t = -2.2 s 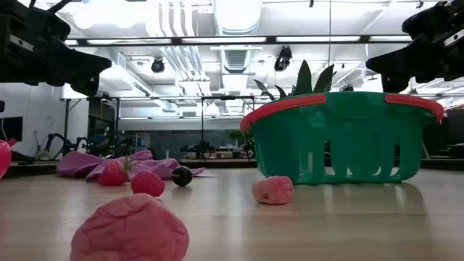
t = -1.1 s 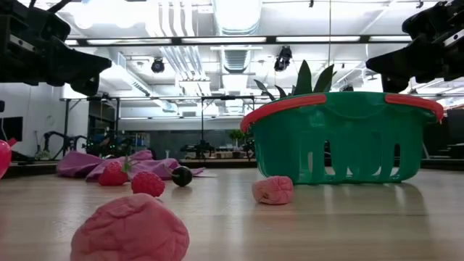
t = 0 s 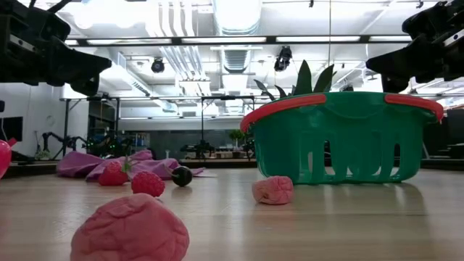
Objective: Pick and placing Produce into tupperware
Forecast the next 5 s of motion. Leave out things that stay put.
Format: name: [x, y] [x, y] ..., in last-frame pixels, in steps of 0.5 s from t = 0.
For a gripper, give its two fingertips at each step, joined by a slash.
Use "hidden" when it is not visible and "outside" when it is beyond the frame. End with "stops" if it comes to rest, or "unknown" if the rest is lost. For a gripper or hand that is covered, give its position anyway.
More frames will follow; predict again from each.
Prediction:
robot's left gripper: [106, 69]/[106, 69] [106, 69]/[106, 69] [106, 69]/[106, 69] [106, 69]/[106, 69] [106, 69]/[106, 69] [106, 69]/[106, 69] [106, 68]/[106, 68] [108, 36]/[107, 36] [106, 25]/[106, 25] [107, 11]/outside [107, 8]/outside
robot's right gripper: [366, 65]/[366, 65] [366, 65]/[366, 65] [366, 65]/[366, 65] [366, 65]/[366, 66] [366, 65]/[366, 65] [366, 65]/[366, 65] [366, 65]/[366, 65] [364, 36]/[364, 36] [368, 18]/[367, 18] outside outside

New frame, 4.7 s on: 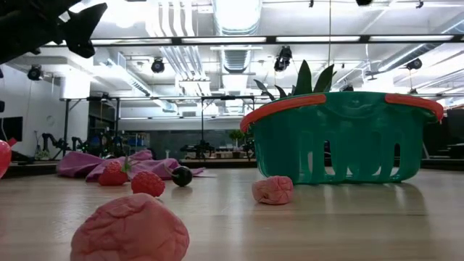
robot's left gripper: [106, 7]/outside [108, 9]/outside [110, 10]/outside [117, 26]/[112, 13] [116, 24]/[111, 12] [114, 20]/[109, 8] [116, 23]/[112, 11] stops

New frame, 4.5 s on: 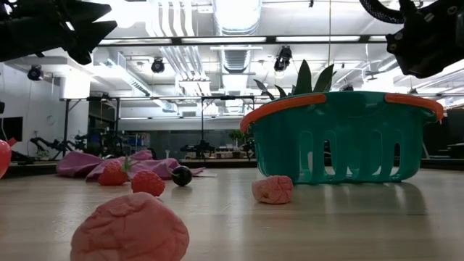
robot's right gripper: outside outside outside outside outside outside/[378, 27] outside outside outside outside outside

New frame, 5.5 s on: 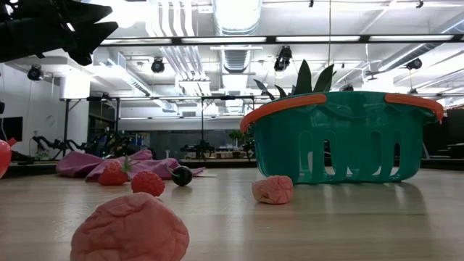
yellow lemon: hidden hidden hidden hidden [323, 34] [339, 80] [351, 117] [358, 134] [361, 150] [359, 162] [356, 162]
robot's right gripper: outside outside outside outside [311, 46]/[323, 49] [326, 93]/[338, 90] [338, 120]/[351, 117] [342, 133]/[356, 128] [341, 133]/[357, 128] [337, 129]/[353, 125] [315, 84]/[331, 92]

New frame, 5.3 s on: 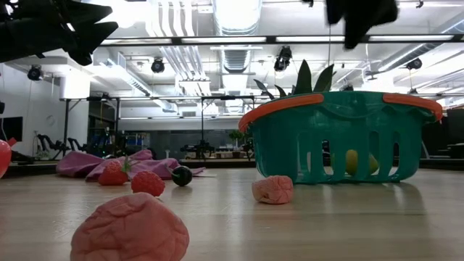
yellow lemon: [360, 162] [352, 163] [350, 163] [353, 162] [355, 162] [357, 162] [352, 162] [346, 162] [357, 162] [363, 162] [356, 162]
robot's right gripper: [335, 26]/[350, 47] outside outside outside outside outside outside outside outside outside outside

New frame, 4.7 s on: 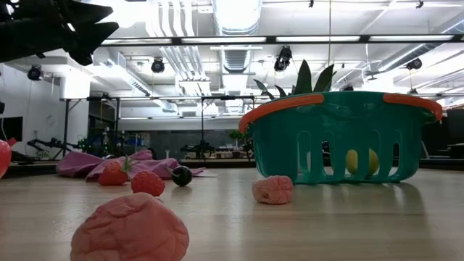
yellow lemon: [362, 162] [352, 162] [342, 162] [354, 162] [364, 162] [354, 162] [343, 162] [353, 162] [363, 162] [363, 162] [359, 162]

